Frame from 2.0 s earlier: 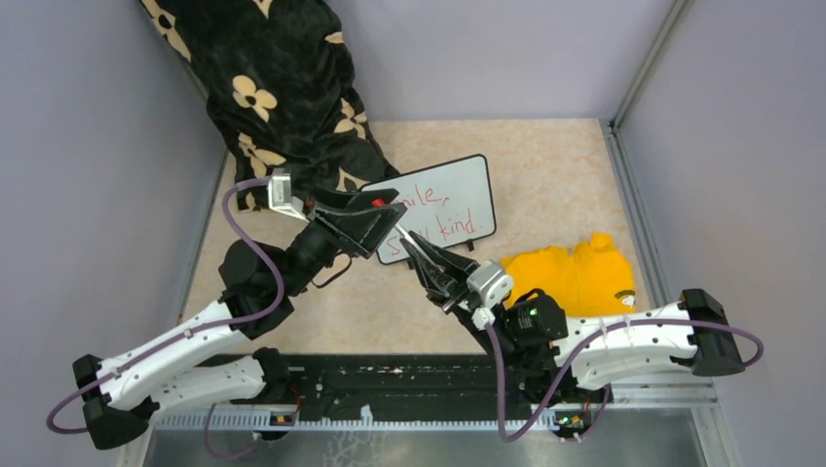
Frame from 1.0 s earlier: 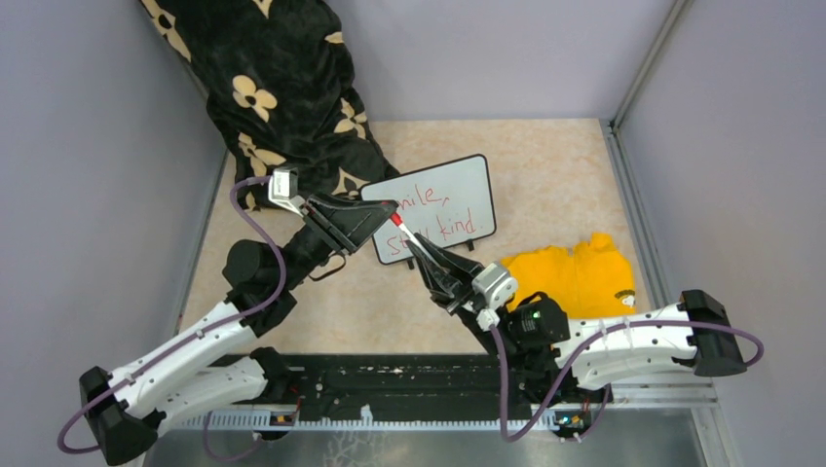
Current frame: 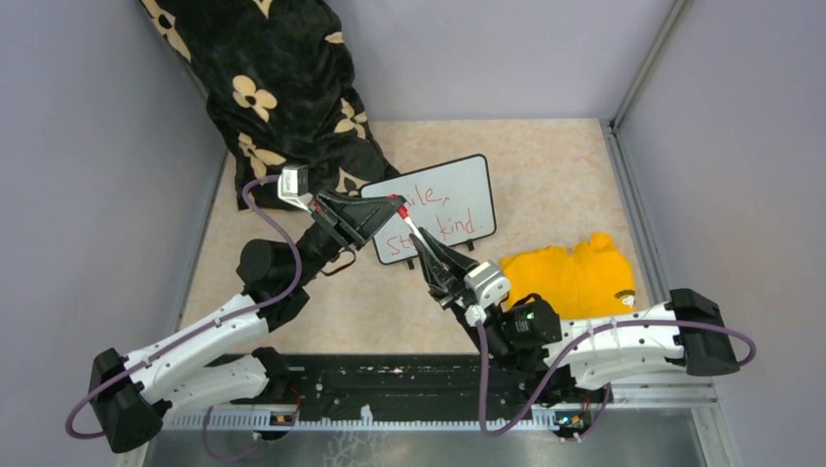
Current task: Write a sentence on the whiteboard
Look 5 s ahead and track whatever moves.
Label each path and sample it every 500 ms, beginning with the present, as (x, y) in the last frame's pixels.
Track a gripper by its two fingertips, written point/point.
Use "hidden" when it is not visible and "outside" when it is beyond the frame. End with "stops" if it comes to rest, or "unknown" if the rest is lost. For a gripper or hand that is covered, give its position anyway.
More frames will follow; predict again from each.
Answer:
white marker pen: (418, 235) (410, 237) (409, 240) (410, 241) (367, 225) (323, 272) (331, 278) (337, 281) stops
red marker cap: (399, 206) (389, 209) (385, 214) (386, 215) (352, 199) hidden hidden hidden hidden (339, 255) (339, 255)
robot's left gripper: (405, 202)/(405, 202) (405, 222)/(403, 227) (406, 221)/(405, 227) (405, 226)/(405, 226) (367, 208)/(367, 208) (319, 254)/(319, 254) (330, 264)/(330, 264) (338, 268)/(338, 268) stops
robot's right gripper: (414, 230)/(419, 226) (407, 233)/(411, 230) (403, 238)/(407, 234) (402, 241)/(407, 236) (417, 266)/(440, 245) (427, 282)/(451, 267) stops

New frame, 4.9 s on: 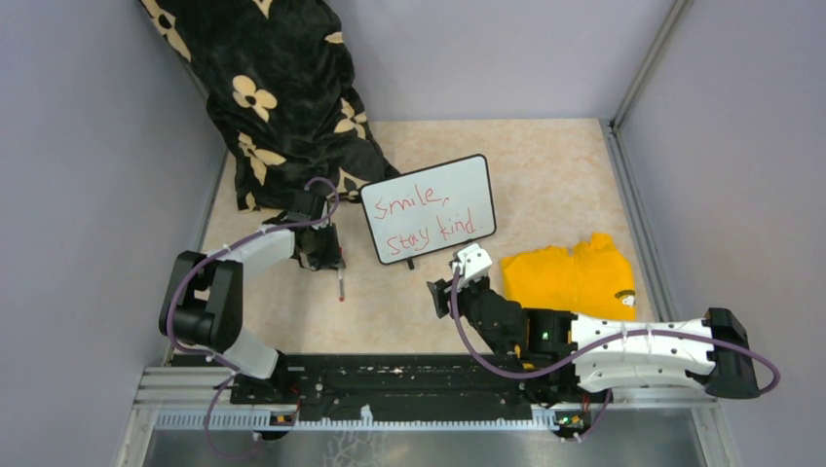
robot's left gripper: (337, 267)/(343, 265) (327, 259)/(341, 255) (320, 236)/(341, 232) (313, 232)/(343, 222) (322, 212)/(357, 198) (318, 144)/(359, 139) (347, 154)/(387, 164) stops
robot's right gripper: (429, 280)/(453, 267) (428, 281)/(452, 267) (414, 256)/(439, 246) (453, 248)/(488, 249) (480, 196)/(520, 211) (506, 132)/(555, 148) (491, 178)/(543, 179) (497, 170)/(545, 176) (500, 176)/(544, 187) (500, 177)/(545, 184) (491, 180)/(535, 185)

